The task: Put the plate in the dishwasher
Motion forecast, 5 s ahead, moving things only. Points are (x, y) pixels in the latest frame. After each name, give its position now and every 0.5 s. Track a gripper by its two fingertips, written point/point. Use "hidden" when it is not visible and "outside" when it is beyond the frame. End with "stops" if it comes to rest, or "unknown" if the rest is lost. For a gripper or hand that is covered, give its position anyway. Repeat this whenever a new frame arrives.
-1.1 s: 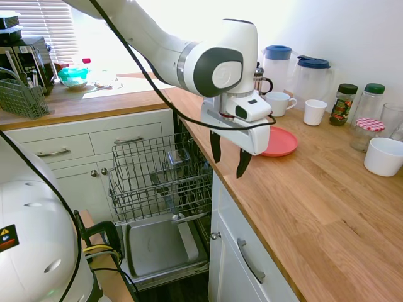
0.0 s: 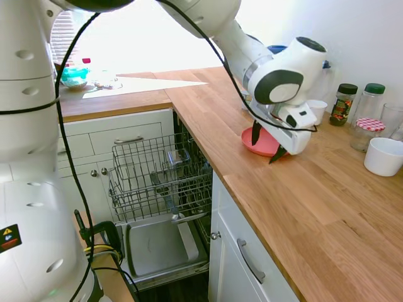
red plate: (269, 141) (269, 141) (269, 141) (265, 140) (246, 130) (229, 106) (202, 104) (165, 119) (144, 145) (139, 155) (136, 163)
robot gripper with black fingers: (253, 145)/(269, 164) (258, 145)/(271, 163) (261, 148)/(268, 161) (263, 151)/(266, 158) (259, 138)/(260, 143) (244, 105)/(246, 110) (216, 95)/(219, 98) (174, 104)/(176, 107) (148, 127)/(150, 129) (139, 136)/(142, 138) (137, 144)/(140, 145)

